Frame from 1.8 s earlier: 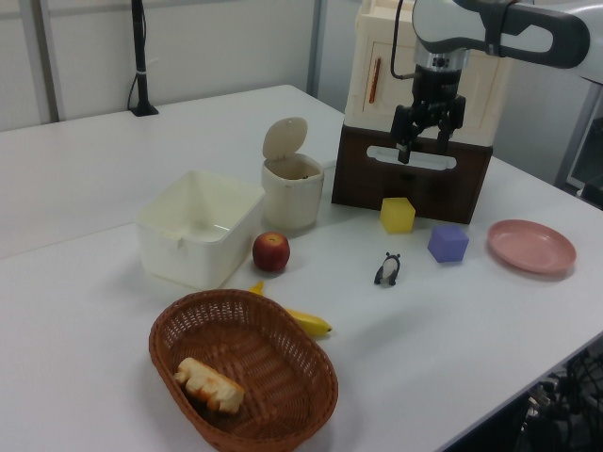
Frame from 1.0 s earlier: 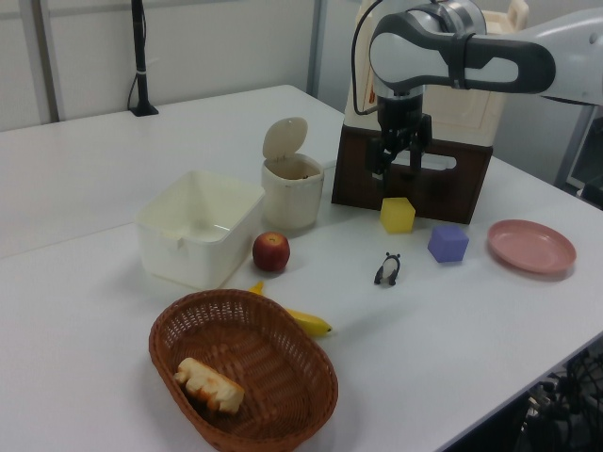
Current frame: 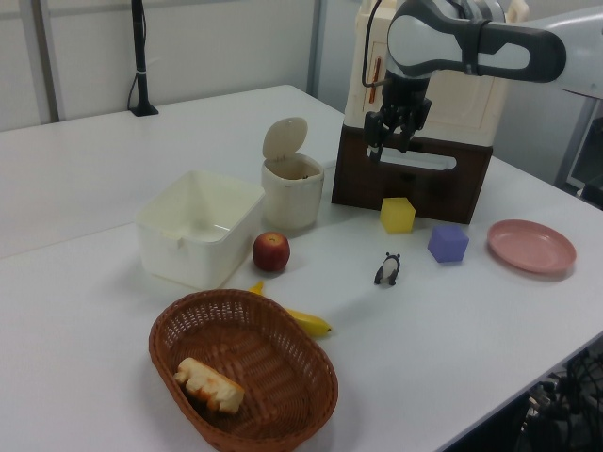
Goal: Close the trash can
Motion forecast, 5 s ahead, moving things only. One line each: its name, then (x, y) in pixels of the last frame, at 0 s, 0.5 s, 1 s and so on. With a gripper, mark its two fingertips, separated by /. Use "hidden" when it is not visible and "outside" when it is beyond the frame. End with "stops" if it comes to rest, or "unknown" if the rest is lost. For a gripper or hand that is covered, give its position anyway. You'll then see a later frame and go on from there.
gripper: (401, 150)/(375, 160) (382, 153)/(382, 154) (363, 137)/(362, 137) (341, 99)/(341, 99) (316, 85)/(316, 85) (306, 95)/(306, 95) (302, 102)/(302, 102) (300, 110)/(300, 110) (298, 112)/(298, 112) (298, 103)/(297, 103) (296, 105)/(296, 105)

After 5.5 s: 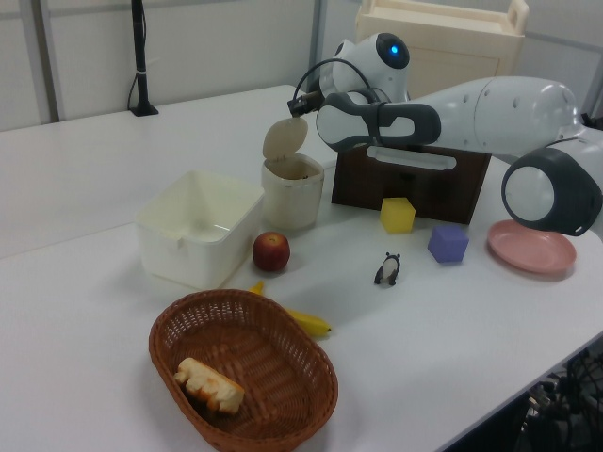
cream trash can lid: (285, 138) (285, 138) (287, 141) (288, 143) (291, 150) (292, 156) (293, 160) (293, 164) stops
gripper: (295, 114)/(295, 114) (294, 114)/(294, 114) (296, 117)/(295, 117) (297, 124)/(296, 125) (301, 133)/(301, 134) (303, 148)/(302, 148) (306, 157)/(305, 157) (307, 165)/(307, 165) (307, 170)/(307, 170) (307, 170)/(307, 170) (318, 152)/(318, 152)

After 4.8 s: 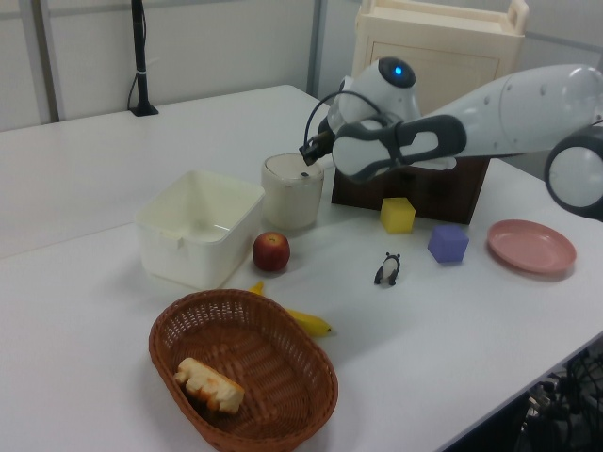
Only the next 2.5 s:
gripper: (309, 160)/(308, 160) (352, 148)/(352, 148) (391, 163)/(381, 166) (405, 162)/(372, 172) (431, 148)/(396, 155) (437, 148)/(402, 155)

